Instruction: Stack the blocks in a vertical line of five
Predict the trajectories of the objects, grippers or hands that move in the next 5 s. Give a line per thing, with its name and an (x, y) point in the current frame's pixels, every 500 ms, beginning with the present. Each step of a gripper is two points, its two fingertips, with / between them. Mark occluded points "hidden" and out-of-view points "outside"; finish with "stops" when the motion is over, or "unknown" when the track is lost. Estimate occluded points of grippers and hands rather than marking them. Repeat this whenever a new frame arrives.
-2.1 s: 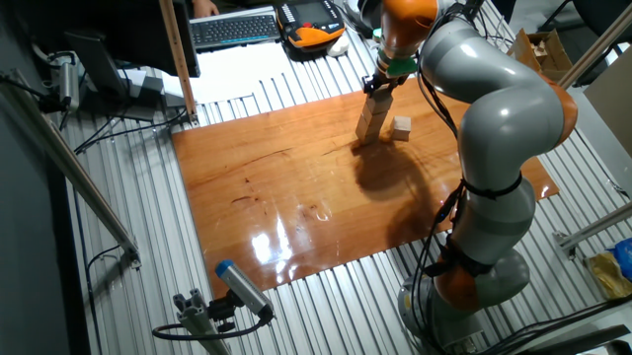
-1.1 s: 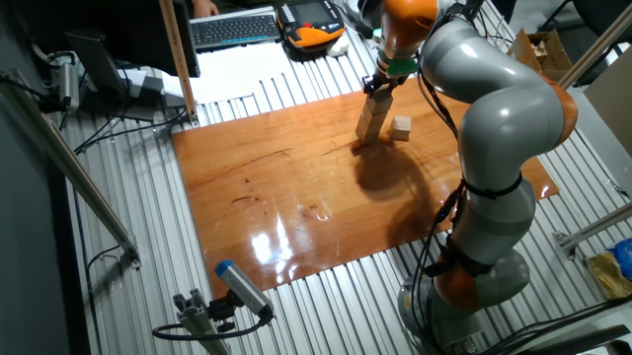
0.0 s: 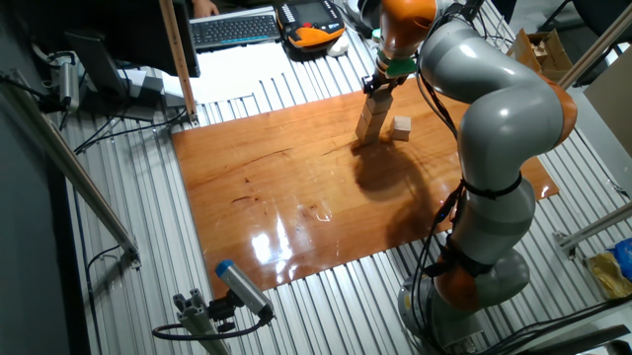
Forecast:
gripper: (369, 95)/(386, 91) (370, 95)/(386, 91) (368, 95)/(388, 90) (369, 94)/(389, 90) (373, 91)/(389, 88) (382, 89)/(390, 87) (394, 89)/(394, 89) (398, 90)/(398, 90) (400, 92)/(400, 92) (402, 94)/(402, 94) (404, 102)/(404, 102)

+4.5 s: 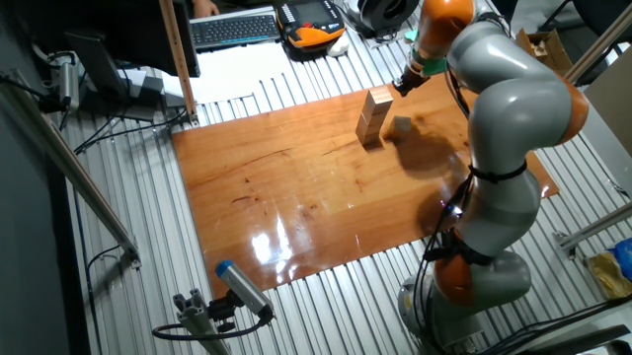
gripper: (401, 93)/(401, 93) (403, 100)/(403, 100) (406, 107)/(406, 107) (406, 106)/(406, 106) (406, 106)/(406, 106) (401, 108)/(407, 107) (395, 110)/(411, 109) (392, 112)/(416, 112) (393, 113)/(413, 114) stops

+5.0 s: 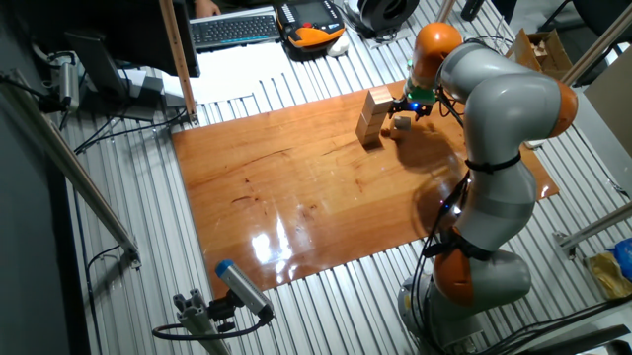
wooden cube block: (401, 128) (401, 128) (401, 128) (401, 128) (401, 128) (402, 126) (404, 121) (406, 116) (408, 109) (409, 105) (410, 103)
gripper: (389, 116)/(413, 118) (389, 117)/(412, 119) (388, 118)/(412, 120) (390, 121)/(409, 123) (389, 124)/(408, 125) (391, 124)/(407, 125) (395, 120)/(410, 121) (398, 112)/(414, 113) (399, 105)/(415, 105) (399, 100)/(415, 100) (401, 99)/(418, 96)

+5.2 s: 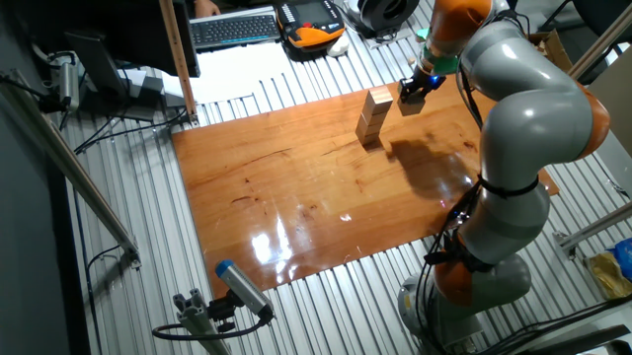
wooden cube block: (411, 103) (411, 103) (411, 103) (411, 103) (412, 101) (413, 98) (413, 93) (407, 88) (396, 84) (390, 85) (386, 86)
gripper: (402, 100)/(418, 97) (402, 99)/(418, 97) (402, 99)/(418, 97) (401, 99)/(418, 97) (402, 99)/(418, 97) (405, 93)/(421, 91) (404, 88)/(420, 86) (396, 83)/(413, 80) (385, 80)/(402, 77) (380, 81)/(396, 77) (377, 81)/(393, 77)

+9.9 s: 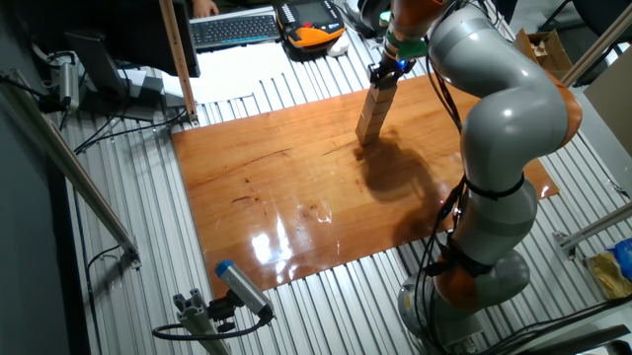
gripper: (375, 85)/(391, 81) (375, 86)/(391, 81) (376, 86)/(392, 81) (376, 85)/(392, 81) (375, 86)/(392, 81) (375, 86)/(392, 81) (374, 86)/(393, 81) (374, 85)/(394, 80) (376, 82)/(396, 78) (383, 79)/(399, 76) (392, 79)/(399, 78)

